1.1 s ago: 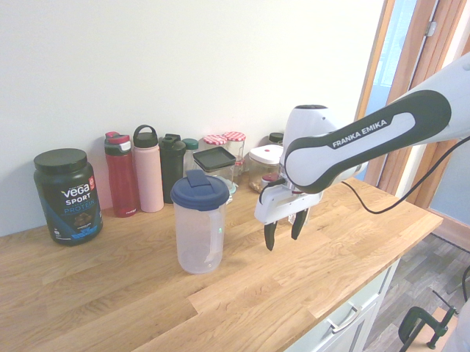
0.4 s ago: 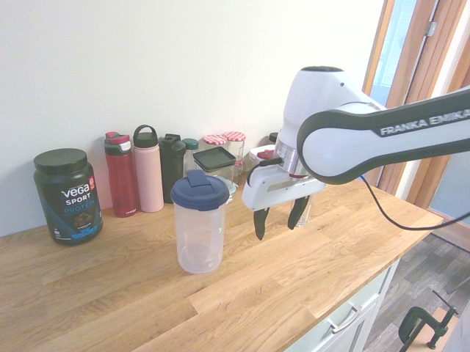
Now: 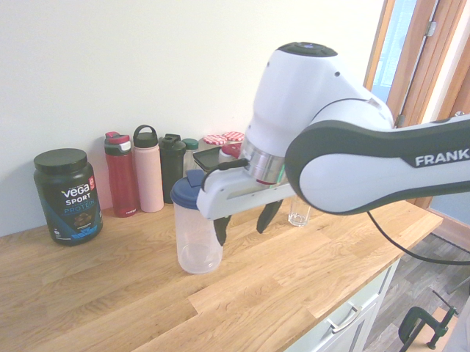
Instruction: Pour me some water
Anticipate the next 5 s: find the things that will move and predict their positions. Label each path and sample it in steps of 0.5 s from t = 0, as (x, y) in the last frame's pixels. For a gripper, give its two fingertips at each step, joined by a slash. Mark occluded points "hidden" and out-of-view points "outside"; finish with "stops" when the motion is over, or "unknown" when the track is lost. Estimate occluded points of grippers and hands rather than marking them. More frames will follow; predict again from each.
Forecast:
clear pitcher with blue lid: (200, 222) (200, 222) (200, 222) (200, 222) (196, 222) (208, 223) (263, 216) (335, 206) (377, 201) (370, 183) (361, 167)
robot gripper: (222, 246)/(260, 233) (196, 243)/(234, 233) (197, 241)/(227, 233) (200, 242)/(223, 233) (204, 241)/(217, 235) (221, 239)/(232, 233) (283, 226)/(291, 221) (364, 209)/(367, 205) (407, 203)/(405, 199) (397, 180)/(395, 176) (384, 158)/(381, 155)

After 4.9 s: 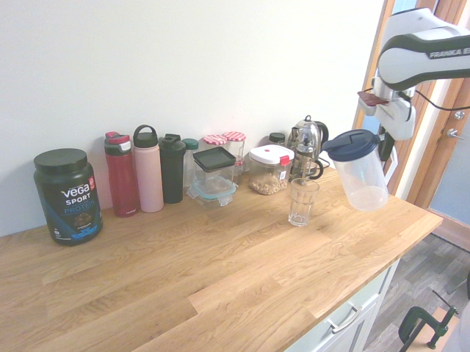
clear pitcher with blue lid: (360, 169) (365, 164) (368, 164) (361, 165) (354, 165) (358, 170) (364, 185) (349, 201) (305, 211) (234, 216) (191, 220)
robot gripper: (384, 161)/(381, 158) (385, 152)/(382, 150) (387, 151)/(384, 149) (382, 153)/(379, 151) (376, 155)/(374, 152) (383, 161)/(380, 158) (390, 180)/(387, 176) (375, 201)/(375, 197) (328, 217)/(332, 212) (252, 229)/(261, 223) (207, 236)/(218, 229)

